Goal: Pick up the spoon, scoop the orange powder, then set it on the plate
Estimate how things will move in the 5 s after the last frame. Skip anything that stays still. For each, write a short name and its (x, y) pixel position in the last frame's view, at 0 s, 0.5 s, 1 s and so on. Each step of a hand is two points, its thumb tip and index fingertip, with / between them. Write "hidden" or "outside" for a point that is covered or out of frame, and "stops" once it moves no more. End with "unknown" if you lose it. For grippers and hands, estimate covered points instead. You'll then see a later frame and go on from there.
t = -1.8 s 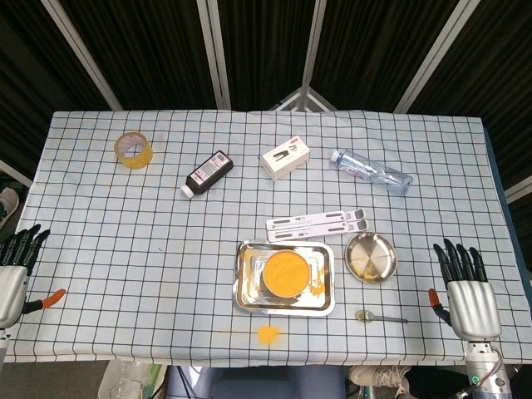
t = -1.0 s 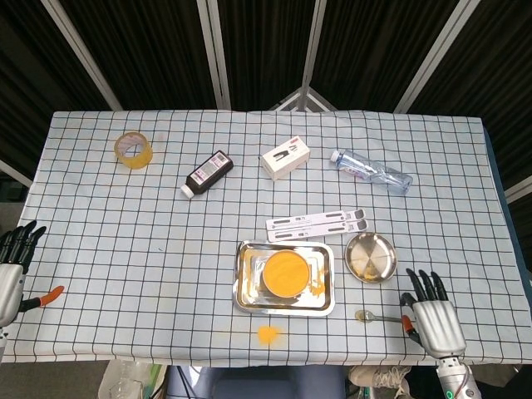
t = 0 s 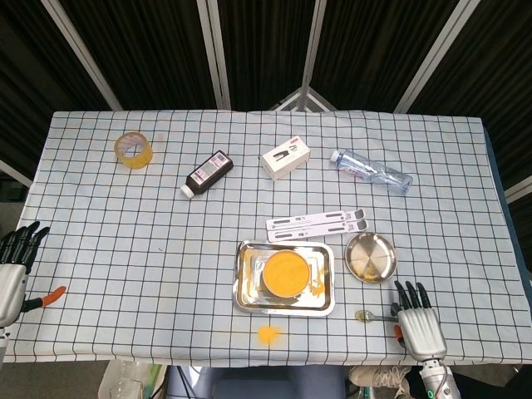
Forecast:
small metal spoon: (379, 318) (379, 318) (380, 318) (379, 318) (371, 300) (353, 283) (321, 281) (310, 277) (303, 271) stops
right robot hand: (396, 325)/(393, 315) (399, 323)/(396, 314) (400, 323)/(398, 317) (399, 321)/(398, 317) (391, 304)/(391, 300) (372, 288)/(373, 283) (342, 285)/(342, 279) (332, 280)/(329, 274) (323, 275)/(322, 269) (327, 275)/(325, 269) (330, 277)/(327, 270)

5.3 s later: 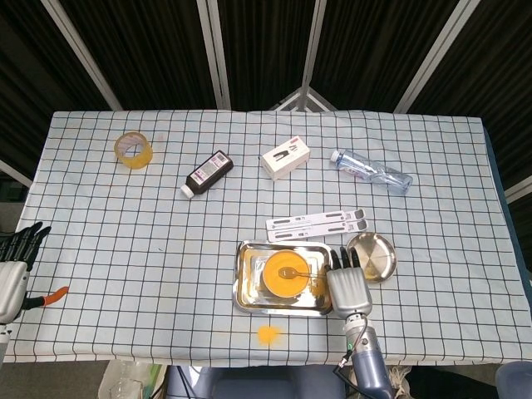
right robot hand: (331, 281)/(327, 272) (327, 281)/(320, 254) (318, 281)/(311, 258) (315, 280)/(309, 259) (316, 279)/(312, 257) (316, 278)/(312, 259) (316, 278)/(312, 259) (316, 279)/(312, 261) stops

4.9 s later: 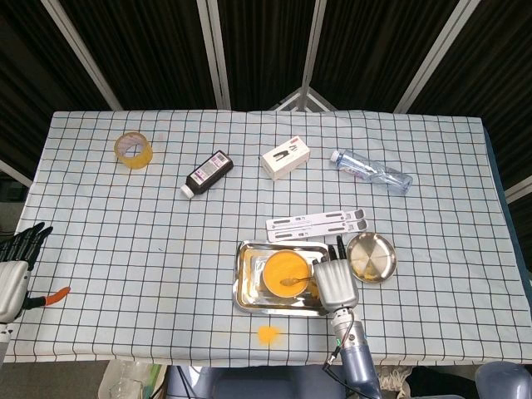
right robot hand: (318, 279)/(315, 265) (316, 275)/(313, 262) (314, 275)/(311, 263) (303, 277)/(300, 269) (303, 281)/(299, 274) (309, 282)/(307, 275) (310, 274)/(308, 268) (312, 282)/(310, 275) (314, 288)/(312, 281) (314, 279)/(312, 272) (314, 274)/(312, 267)

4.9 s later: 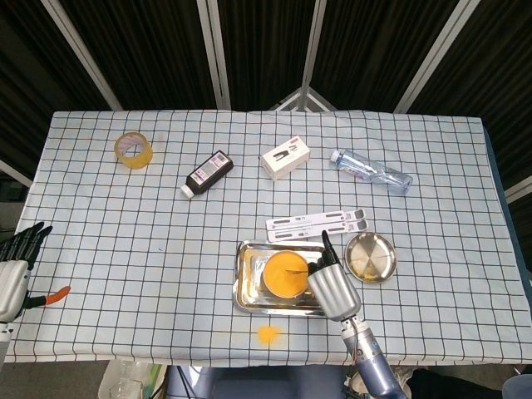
right robot hand: (313, 276)/(311, 269) (318, 267)/(316, 260) (313, 275)/(311, 269) (312, 271)/(310, 264) (321, 266)/(319, 259) (321, 268)/(319, 261) (316, 269)/(313, 262) (310, 268)/(308, 261) (305, 271)/(303, 265) (304, 275)/(302, 269) (308, 285)/(305, 279)

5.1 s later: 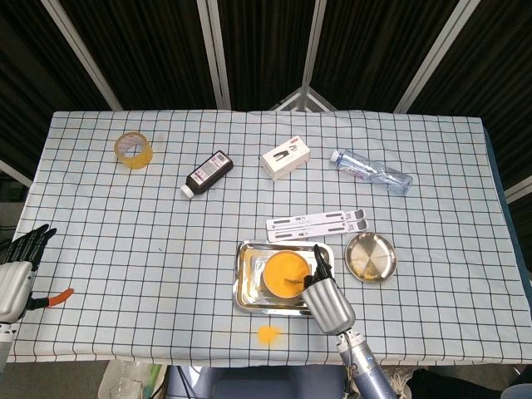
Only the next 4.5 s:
small metal spoon: (305, 283) (307, 281) (308, 276) (308, 277) (316, 272) (346, 258) (369, 262) (382, 262) stops
right robot hand: (308, 287)/(306, 281) (309, 285)/(307, 280) (312, 280)/(309, 274) (313, 281)/(310, 275) (322, 276)/(320, 270) (353, 262)/(350, 255) (374, 265)/(372, 258) (389, 265)/(388, 256) (397, 267)/(396, 248) (401, 268)/(398, 239)

